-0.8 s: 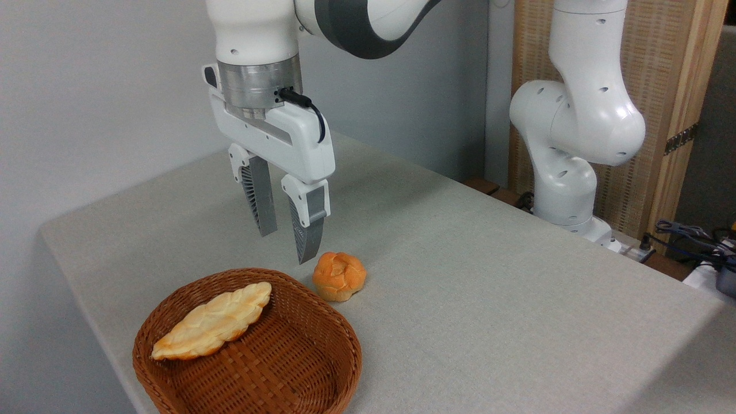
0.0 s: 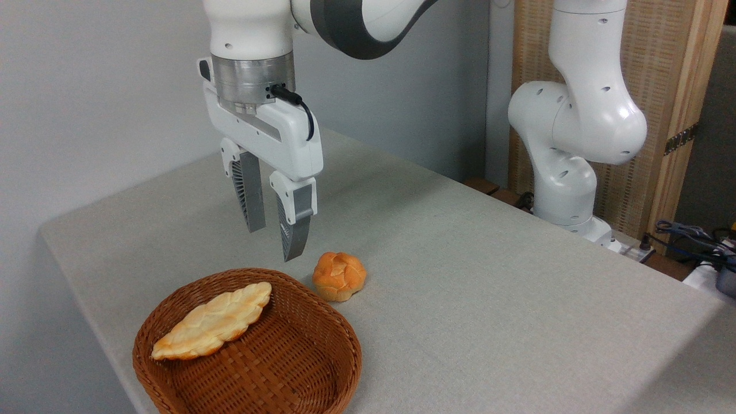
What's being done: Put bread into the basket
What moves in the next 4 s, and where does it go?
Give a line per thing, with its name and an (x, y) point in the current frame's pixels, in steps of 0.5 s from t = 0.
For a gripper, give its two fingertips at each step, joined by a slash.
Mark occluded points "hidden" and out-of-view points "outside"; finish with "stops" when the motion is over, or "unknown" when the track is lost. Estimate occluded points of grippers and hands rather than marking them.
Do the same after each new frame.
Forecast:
round orange bread roll: (339, 276) (339, 276) (339, 276) (339, 276) (336, 275) (335, 275) (329, 270) (299, 252) (271, 268)
robot gripper: (256, 230)/(291, 259) (282, 239)/(317, 267) (311, 247)/(344, 272) (326, 256)/(356, 279) (326, 266)/(355, 287) (327, 271)/(350, 288) (324, 265)/(340, 278) (293, 247)/(310, 260) (264, 263)/(282, 279)

